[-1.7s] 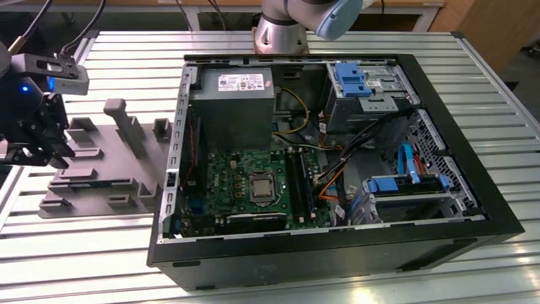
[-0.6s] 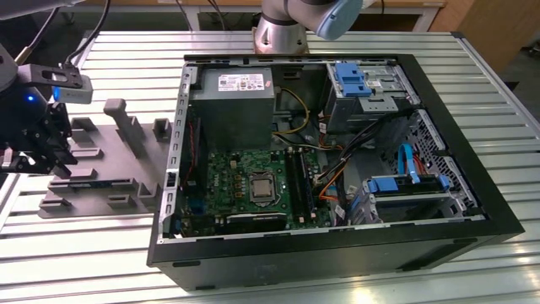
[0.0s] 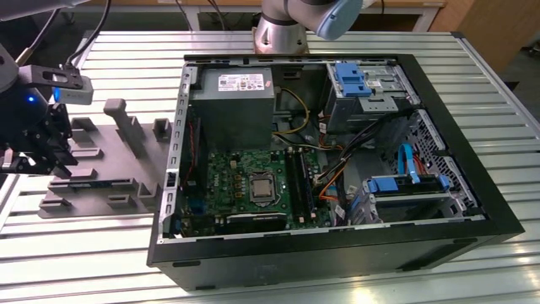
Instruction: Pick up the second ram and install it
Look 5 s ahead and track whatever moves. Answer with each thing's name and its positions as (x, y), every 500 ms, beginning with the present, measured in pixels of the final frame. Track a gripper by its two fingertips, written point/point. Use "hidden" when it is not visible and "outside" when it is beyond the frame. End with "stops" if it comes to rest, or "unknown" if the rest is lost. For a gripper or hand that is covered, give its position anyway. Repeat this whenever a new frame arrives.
gripper: (72, 166)/(67, 176) (74, 167)/(68, 178) (76, 169)/(70, 179) (76, 169)/(70, 179) (76, 169)/(71, 179) (77, 170)/(72, 180) (79, 171)/(74, 182) (80, 173)/(75, 183) stops

